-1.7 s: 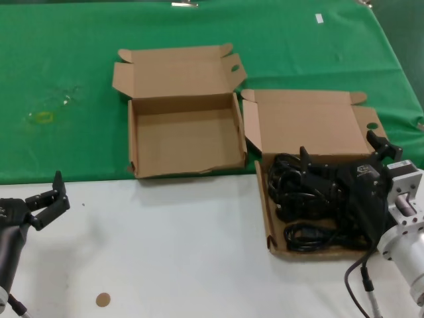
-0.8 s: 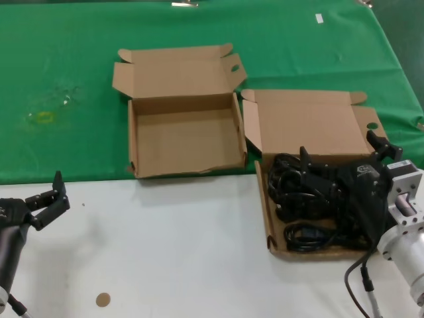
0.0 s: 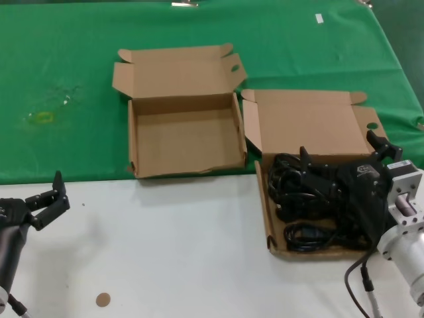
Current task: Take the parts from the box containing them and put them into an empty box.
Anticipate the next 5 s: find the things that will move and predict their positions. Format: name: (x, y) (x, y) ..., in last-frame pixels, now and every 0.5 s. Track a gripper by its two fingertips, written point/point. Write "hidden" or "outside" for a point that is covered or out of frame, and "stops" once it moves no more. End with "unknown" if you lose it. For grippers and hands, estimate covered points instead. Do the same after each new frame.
bundled black power cord: (318, 184) (318, 184) (318, 184) (318, 184) (318, 184) (318, 184) (318, 184) (318, 184) (318, 183) (319, 175) (291, 155)
robot's left gripper: outside/(60, 173) outside/(60, 173) outside/(55, 170) (2, 169)/(47, 167) (17, 165)/(33, 164) (23, 165)/(28, 164) stops
robot's right gripper: (305, 151)/(369, 136) (305, 151)/(369, 136) (300, 157)/(364, 138) (301, 163)/(362, 135) (316, 190)/(366, 146) (339, 236)/(368, 177) (335, 232)/(357, 173) (330, 221)/(347, 172) (327, 210)/(336, 183) (328, 194)/(332, 181) (316, 163)/(319, 152)

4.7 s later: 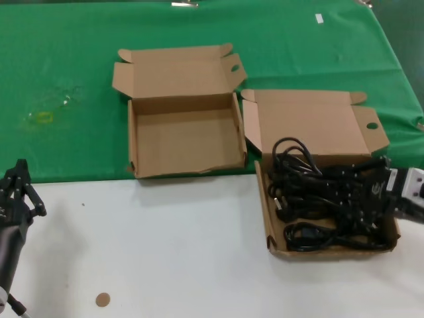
bundled black power cord: (320, 171) (272, 144) (224, 117) (194, 103) (190, 108) (187, 112) (186, 117) (186, 122) stops
robot's left gripper: (23, 164)/(28, 164) (23, 164)/(28, 164) (23, 164)/(28, 164) (23, 164)/(28, 164) (23, 164)/(28, 164) (23, 164)/(28, 164) (23, 164)/(28, 164) (21, 165)/(30, 164) (13, 166)/(38, 165) outside/(51, 168) outside/(58, 171)
robot's right gripper: (326, 186)/(330, 175) (300, 149)/(303, 137) (235, 118)/(237, 107) (189, 111)/(191, 101) (189, 117)/(191, 107) (191, 121)/(194, 108) (192, 120)/(197, 93) (190, 129)/(203, 84) (190, 138)/(219, 87) (205, 140)/(247, 95) (234, 142)/(286, 107)

